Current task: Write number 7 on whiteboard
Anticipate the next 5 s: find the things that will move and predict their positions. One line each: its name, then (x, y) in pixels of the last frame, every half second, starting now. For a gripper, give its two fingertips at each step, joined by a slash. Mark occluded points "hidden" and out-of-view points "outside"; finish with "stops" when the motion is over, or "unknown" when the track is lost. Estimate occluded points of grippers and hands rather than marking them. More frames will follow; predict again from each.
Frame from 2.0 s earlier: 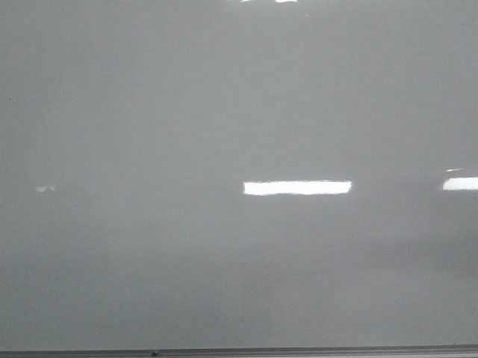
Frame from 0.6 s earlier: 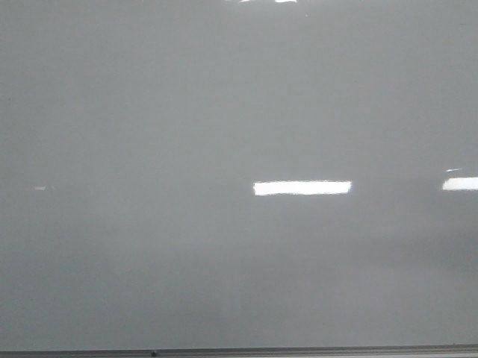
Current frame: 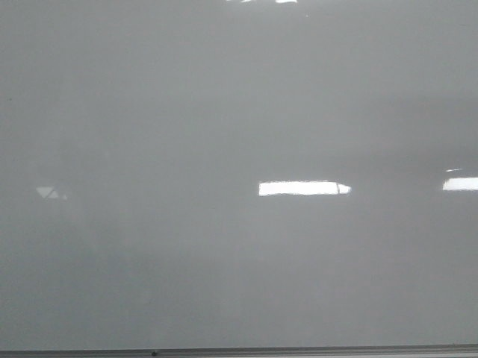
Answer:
white marker with black tip: hidden hidden hidden hidden hidden hidden hidden hidden hidden (124, 42) (162, 40)
robot's left gripper: outside outside outside outside outside outside outside outside/(1, 109) (117, 81)/(126, 97) (163, 101)/(172, 125) (168, 98)/(178, 122)

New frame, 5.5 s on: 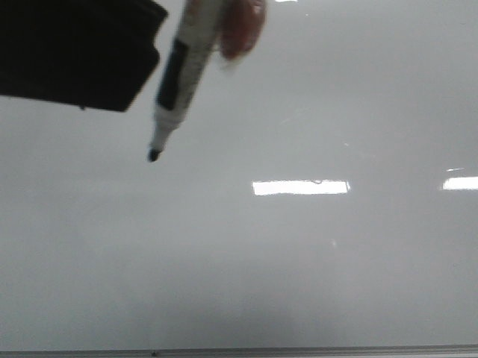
white marker with black tip: (196, 39) (330, 13) (274, 50) (187, 83) (177, 104) (252, 122) (223, 202) (134, 56) (39, 43) hidden hidden
robot's left gripper: outside/(173, 51) outside outside outside outside outside outside outside outside outside outside
robot's right gripper: outside outside (282, 4)/(302, 7) (149, 55)/(169, 55) (168, 68)/(185, 68) (248, 80)/(264, 79) (202, 169)/(218, 164) outside outside outside outside

